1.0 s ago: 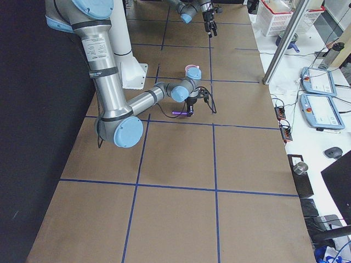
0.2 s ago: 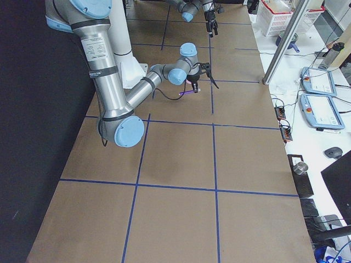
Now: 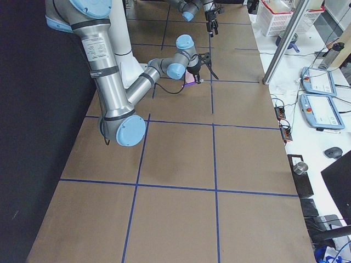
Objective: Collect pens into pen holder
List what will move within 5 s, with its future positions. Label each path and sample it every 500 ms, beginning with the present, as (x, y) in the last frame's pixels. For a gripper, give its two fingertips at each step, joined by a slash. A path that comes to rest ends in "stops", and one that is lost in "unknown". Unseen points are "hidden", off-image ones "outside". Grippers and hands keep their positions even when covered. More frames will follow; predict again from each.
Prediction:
purple pen: (193, 83) (195, 71) (196, 59) (197, 58) (197, 58) (195, 61) (193, 66) (191, 69) stops
robot's left gripper: (216, 36)/(212, 38) (217, 33)/(213, 36) (217, 31)/(213, 35) (214, 31)/(210, 35) (214, 31)/(210, 35) (214, 32)/(210, 35) (213, 32)/(210, 35) (213, 32)/(210, 35) (214, 28)/(211, 31) (217, 15)/(214, 19) outside
robot's right gripper: (199, 82)/(199, 84) (204, 59)/(205, 61) (200, 54)/(201, 56) (200, 54)/(201, 56) (201, 54)/(202, 56) (199, 60)/(200, 61) (195, 59)/(197, 62) (191, 49)/(196, 56) (198, 57)/(203, 64) (208, 77)/(213, 86) (211, 106)/(217, 118)

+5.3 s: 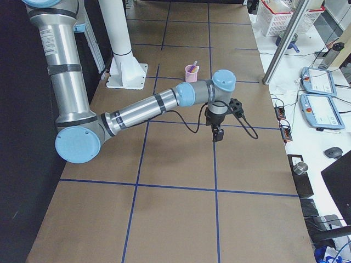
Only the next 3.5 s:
robot's right gripper: (208, 126)/(215, 141) (198, 166)/(203, 186) (195, 175)/(197, 195) (196, 173)/(196, 193) (197, 172)/(196, 193) (194, 174)/(194, 195) (194, 174)/(194, 195) (193, 177)/(193, 198)

